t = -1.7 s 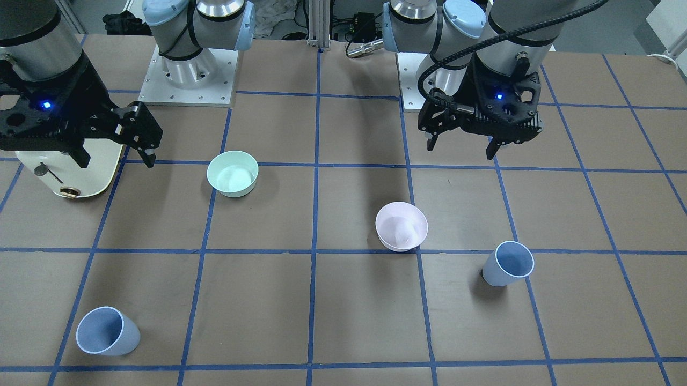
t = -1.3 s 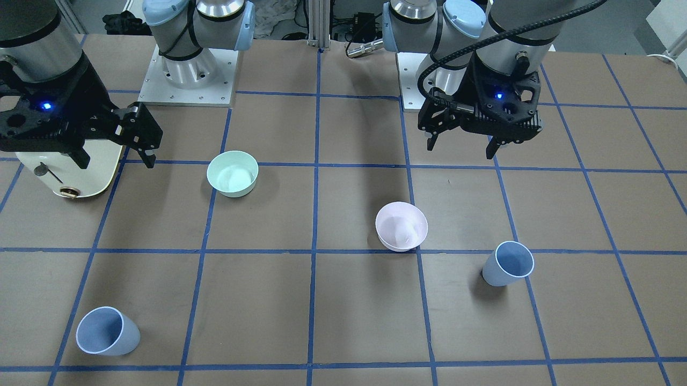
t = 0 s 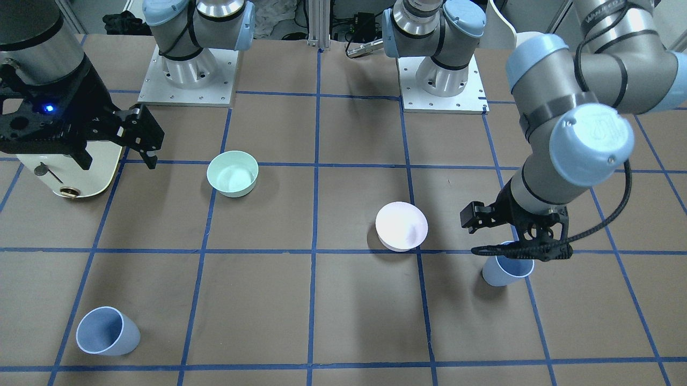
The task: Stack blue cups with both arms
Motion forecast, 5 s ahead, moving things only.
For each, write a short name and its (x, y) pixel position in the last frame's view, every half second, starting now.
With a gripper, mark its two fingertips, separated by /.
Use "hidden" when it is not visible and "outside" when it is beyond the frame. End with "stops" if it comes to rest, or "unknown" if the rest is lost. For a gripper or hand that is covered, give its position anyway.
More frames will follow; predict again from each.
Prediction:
blue cup: (508, 264) (508, 264) (508, 264) (488, 265) (439, 267) (361, 242) (334, 216) (324, 193) (319, 181) stops
robot's left gripper: (518, 227)/(472, 228) (516, 252)/(475, 254) (502, 257)/(479, 258) (496, 262)/(494, 262) (453, 262)/(451, 262) (334, 230)/(332, 230) (301, 185)/(299, 185) (308, 176)/(297, 177) (353, 158)/(307, 161) (435, 150)/(383, 146) (472, 159)/(420, 155)
robot's right gripper: (152, 165)/(92, 165) (152, 165)/(92, 166) (152, 165)/(92, 166) (152, 165)/(92, 166) (151, 165)/(91, 166) (150, 164)/(90, 165) (150, 164)/(90, 164) (150, 163)/(90, 164) (145, 174)/(86, 174) (94, 242)/(39, 238) (68, 319)/(14, 314)

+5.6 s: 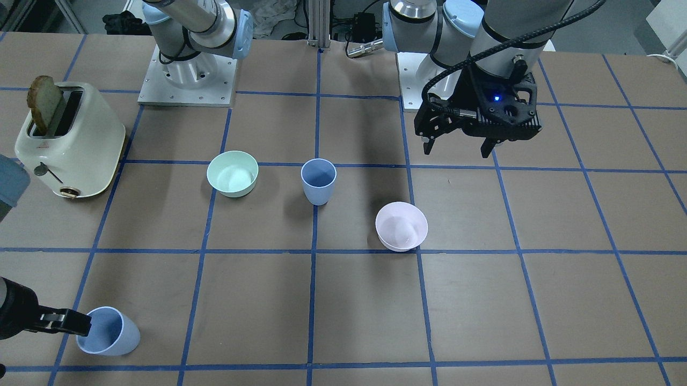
blue cup: (107, 331) (118, 321) (128, 311) (181, 270) (251, 216) (279, 193) (308, 169) (318, 160) (319, 163) (318, 169) (318, 169)
robot's right gripper: (90, 331)/(46, 327) (91, 331)/(72, 330) (79, 329)/(77, 329) (162, 273)/(160, 273) (257, 188)/(254, 188) (293, 160)/(291, 160) (299, 155)/(297, 155) (301, 153)/(298, 153) (303, 154)/(297, 154) (307, 160)/(267, 159) (218, 177)/(163, 177)

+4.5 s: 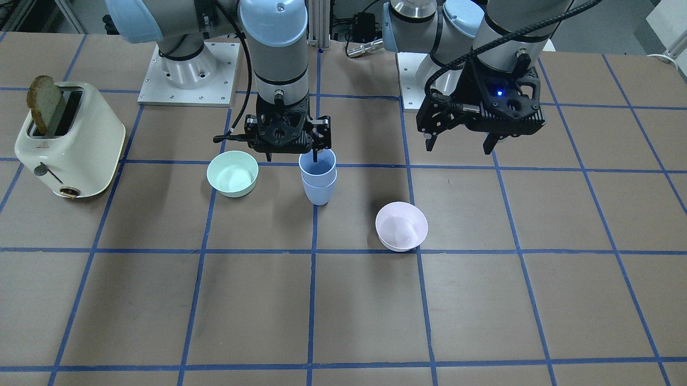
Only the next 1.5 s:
robot's right gripper: (308, 159)/(269, 158) (222, 177)/(167, 177) (171, 171)/(108, 174) (161, 169)/(97, 172)

